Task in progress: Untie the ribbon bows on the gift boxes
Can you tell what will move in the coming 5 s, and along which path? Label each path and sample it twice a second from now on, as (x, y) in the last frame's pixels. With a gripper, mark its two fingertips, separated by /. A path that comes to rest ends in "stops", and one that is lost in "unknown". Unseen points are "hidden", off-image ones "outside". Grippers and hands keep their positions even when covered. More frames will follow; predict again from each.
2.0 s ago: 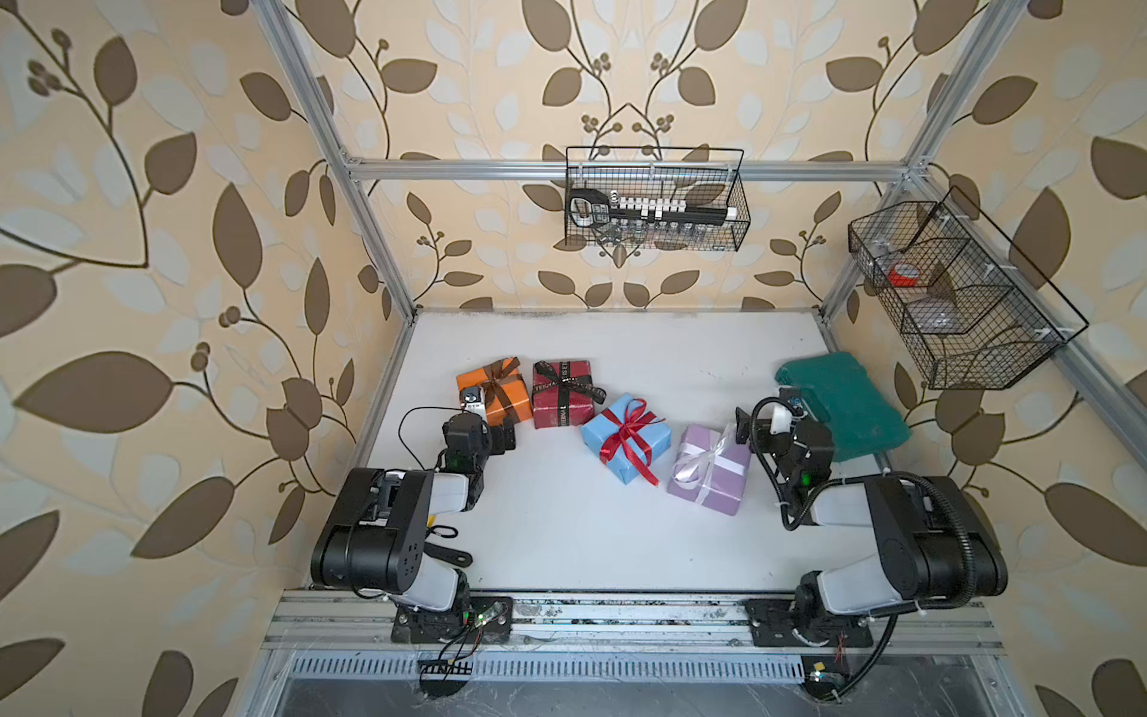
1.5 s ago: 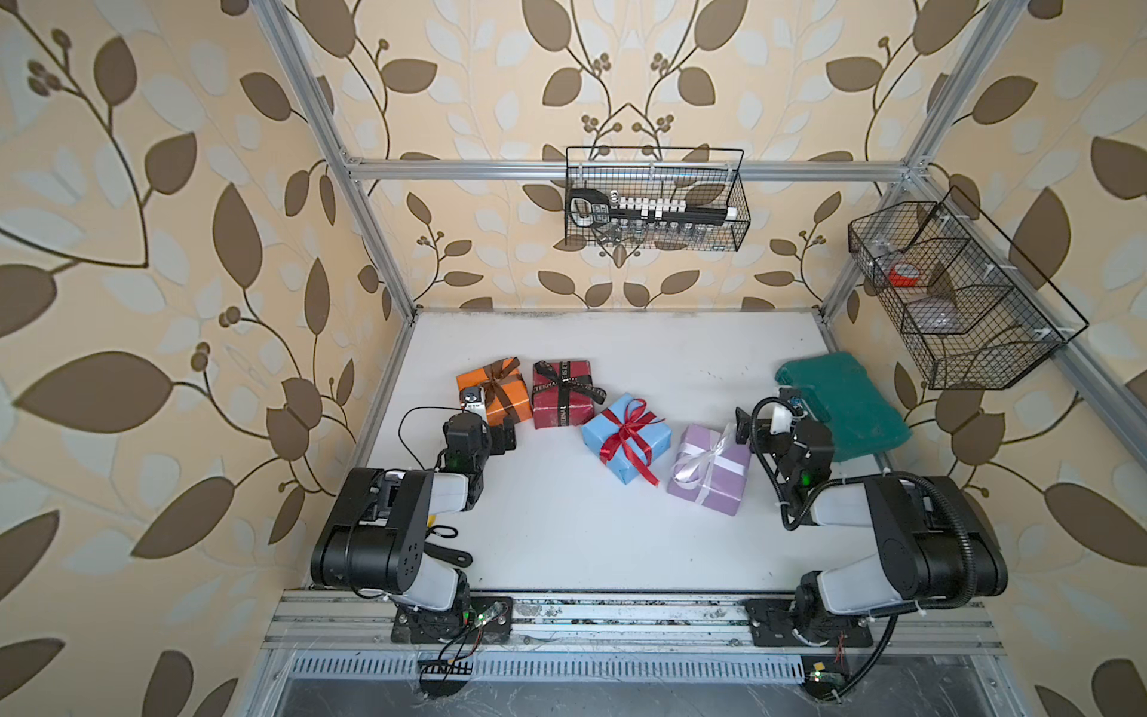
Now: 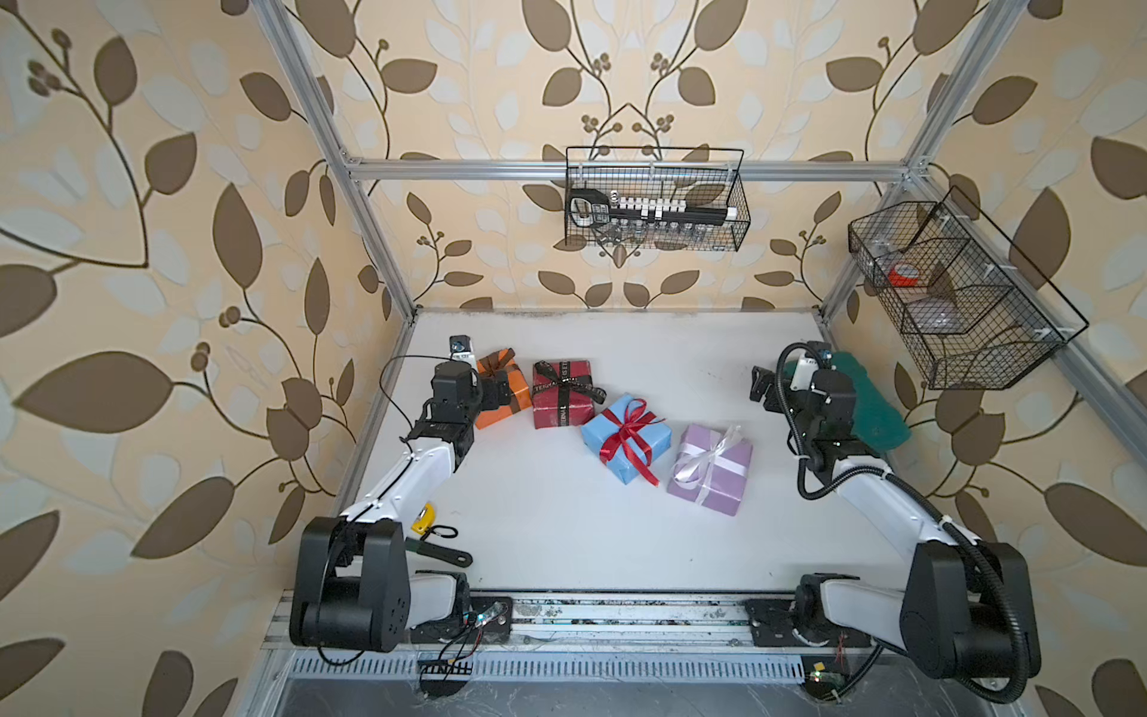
purple gift box: (710, 470) (710, 470) (710, 470) (710, 470) (710, 470) (694, 479) (663, 491) (658, 481) (653, 470) stops
white ribbon: (708, 461) (708, 461) (708, 461) (708, 461) (708, 461) (692, 468) (661, 480) (656, 470) (651, 459) stops
blue gift box with red ribbon: (627, 437) (627, 437) (630, 428) (631, 414) (625, 385) stops
robot's left gripper: (457, 379)/(502, 374) (525, 432)/(558, 417) (616, 490)/(648, 479) (657, 457)/(691, 451) (657, 421)/(689, 413) (634, 485)/(668, 476) (624, 488)/(655, 470) (622, 462)/(655, 443) (590, 446)/(625, 430) (600, 464)/(636, 456) (596, 475)/(633, 467)
robot's right gripper: (755, 369)/(799, 377) (747, 374)/(783, 392) (738, 405)/(771, 423) (731, 410)/(761, 425) (724, 421)/(749, 435) (714, 448)/(736, 464) (676, 468)/(697, 482) (662, 467)/(685, 481) (663, 446)/(692, 454) (677, 463)/(695, 466) (670, 476)/(686, 480)

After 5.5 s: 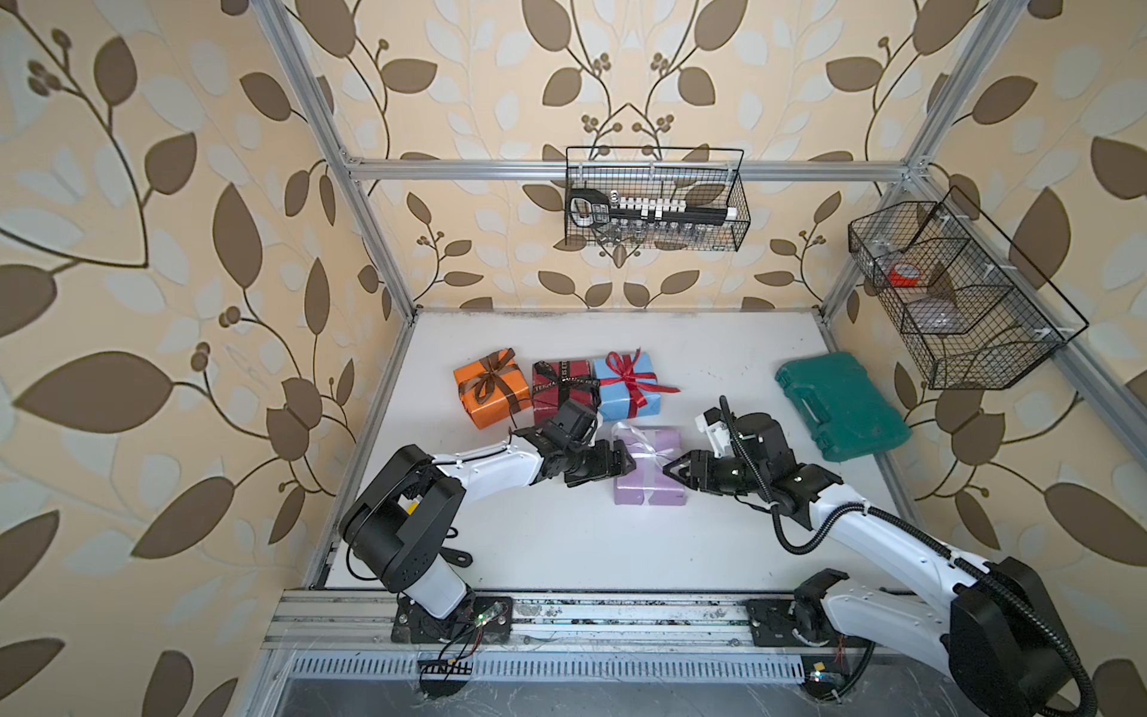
robot's left gripper: (598, 475)/(634, 466) (600, 474)/(636, 466) (601, 452)/(639, 446) (627, 436)/(659, 427) (632, 443)/(656, 434) (644, 440)/(647, 438) (646, 439)/(647, 439) (647, 431)/(649, 431) (633, 433)/(634, 433) (609, 433)/(610, 433) (573, 438)/(574, 438)
robot's right gripper: (664, 471)/(678, 475) (668, 473)/(671, 474) (670, 474)/(671, 474) (672, 475)/(672, 475) (672, 474)/(673, 474) (674, 474)/(675, 474) (675, 473)/(676, 473) (678, 472)/(680, 472) (685, 469)/(685, 469) (703, 464)/(704, 464) (731, 456)/(732, 456)

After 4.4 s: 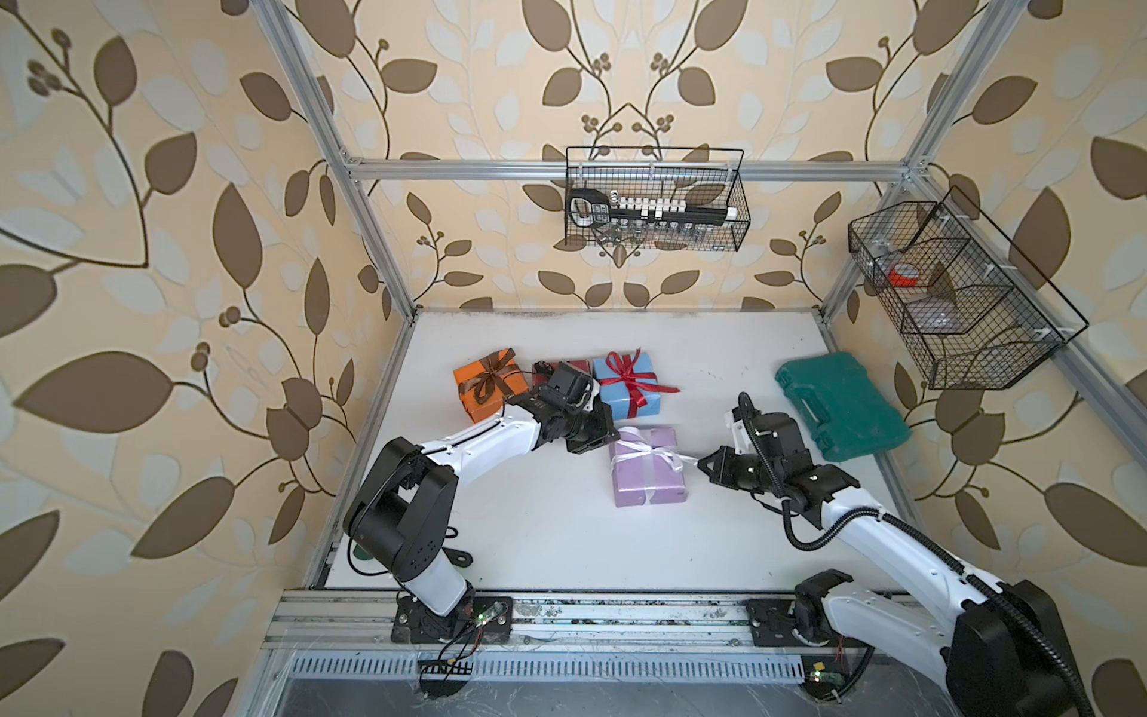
robot's left gripper: (616, 436)/(618, 435) (581, 434)/(582, 433) (551, 437)/(552, 436) (534, 438)/(535, 437) (527, 439)/(528, 439) (516, 454)/(541, 437) (572, 447)/(591, 441) (602, 459)/(623, 455) (608, 470)/(629, 465) stops
robot's right gripper: (699, 465)/(700, 465) (727, 456)/(728, 457) (747, 452)/(748, 452) (769, 450)/(771, 451) (777, 452)/(779, 453) (755, 457)/(773, 470) (703, 438)/(716, 441) (662, 436)/(674, 433) (652, 445)/(665, 437) (651, 456)/(664, 447) (657, 454)/(658, 453)

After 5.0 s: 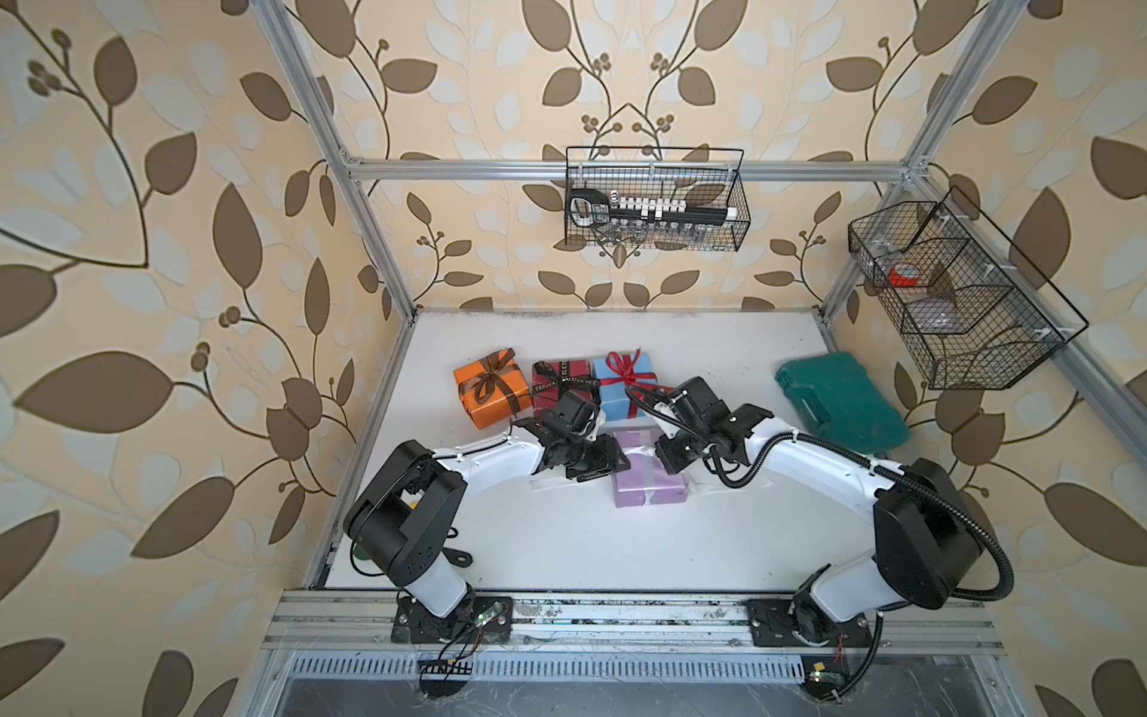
white ribbon: (649, 462) (659, 457) (680, 457) (681, 459) (675, 459) (674, 459) (681, 455) (688, 457) (686, 459) stops
robot's right gripper: (657, 454)/(658, 453) (692, 431)/(694, 431) (750, 432)/(752, 433) (732, 438)/(749, 444) (681, 423)/(700, 423) (654, 440)/(671, 432) (685, 421)/(689, 419) (748, 417)/(759, 419) (711, 419)/(728, 424) (670, 457)/(680, 465) (669, 461)/(677, 471)

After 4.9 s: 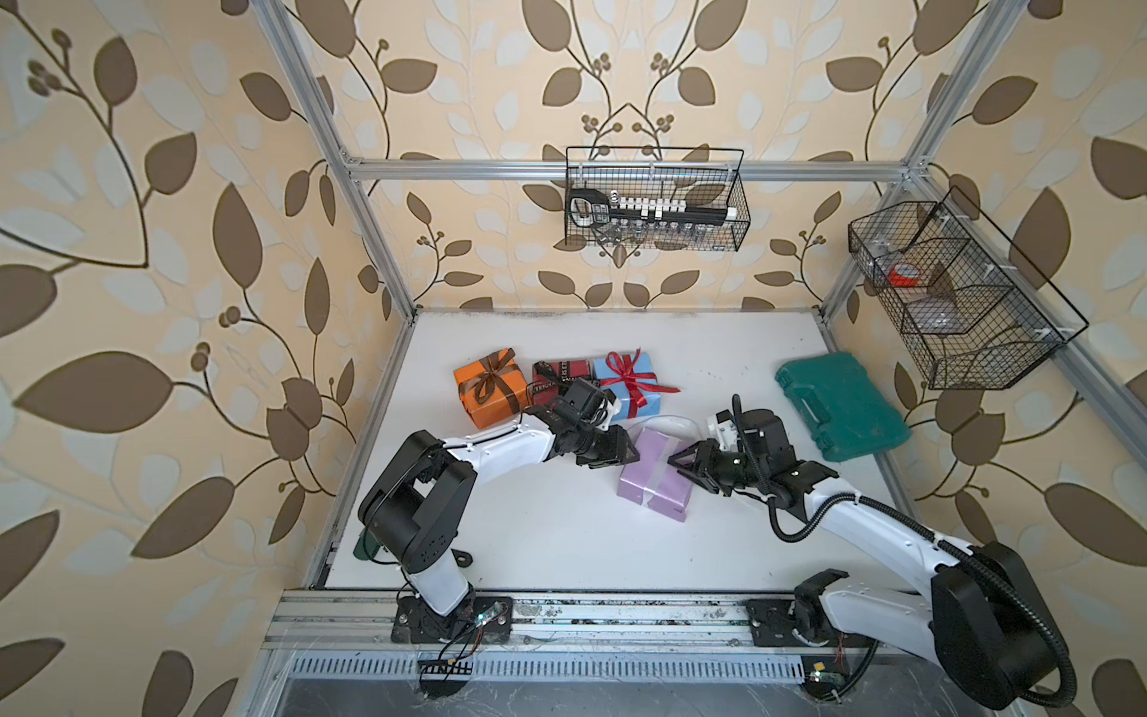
robot's right gripper: (669, 461)/(678, 470) (658, 454)/(666, 463) (649, 449)/(657, 457) (643, 446)/(648, 453) (642, 446)/(642, 447) (640, 444)/(641, 445) (641, 447)/(642, 448) (652, 445)/(652, 446) (660, 444)/(660, 445) (656, 438)/(657, 439) (655, 427)/(655, 427)

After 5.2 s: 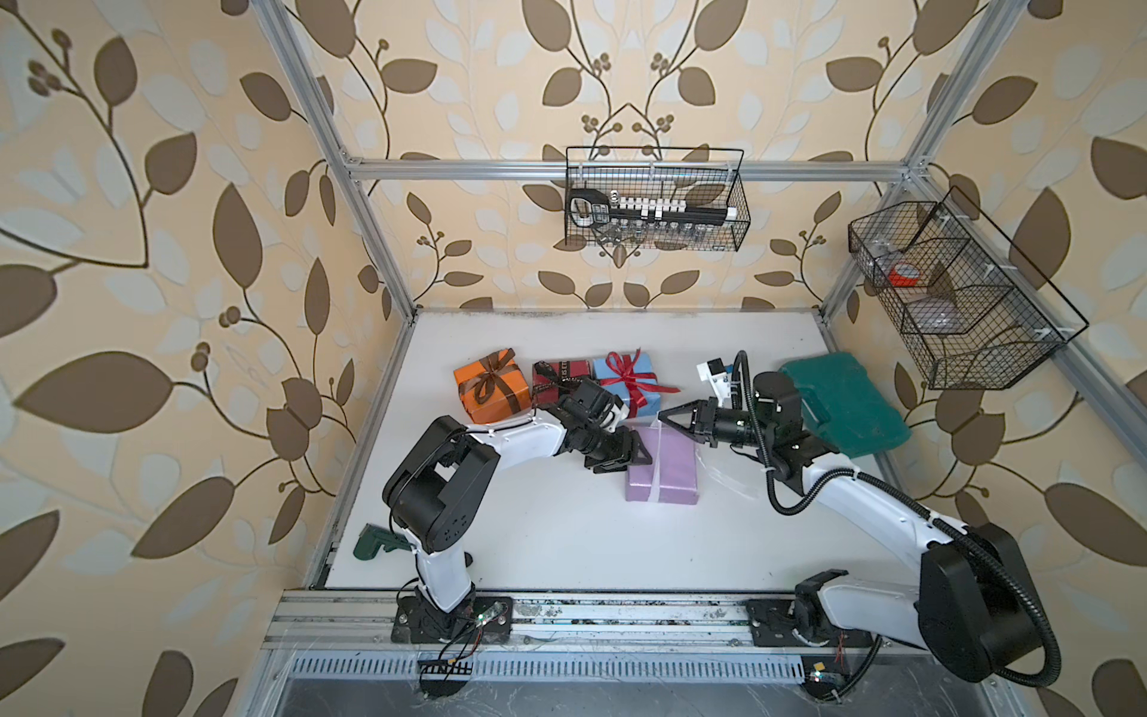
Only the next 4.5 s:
white ribbon: (676, 452) (677, 441) (678, 430) (679, 419) (680, 401) (683, 384) (681, 386) (679, 389) (679, 393) (668, 398)
robot's left gripper: (628, 468)/(651, 462) (627, 468)/(651, 462) (627, 468)/(650, 462) (626, 468)/(650, 462) (626, 469)/(650, 463) (633, 456)/(657, 450) (631, 458)/(655, 453) (615, 408)/(650, 409) (649, 361)/(679, 380) (656, 331)/(689, 353)
robot's right gripper: (659, 416)/(660, 416) (670, 390)/(670, 390) (685, 361)/(685, 361) (696, 337)/(696, 337) (704, 307)/(704, 308) (710, 285)/(710, 285) (703, 302)/(703, 302) (706, 312)/(706, 312) (680, 327)/(680, 328) (674, 334)/(674, 334)

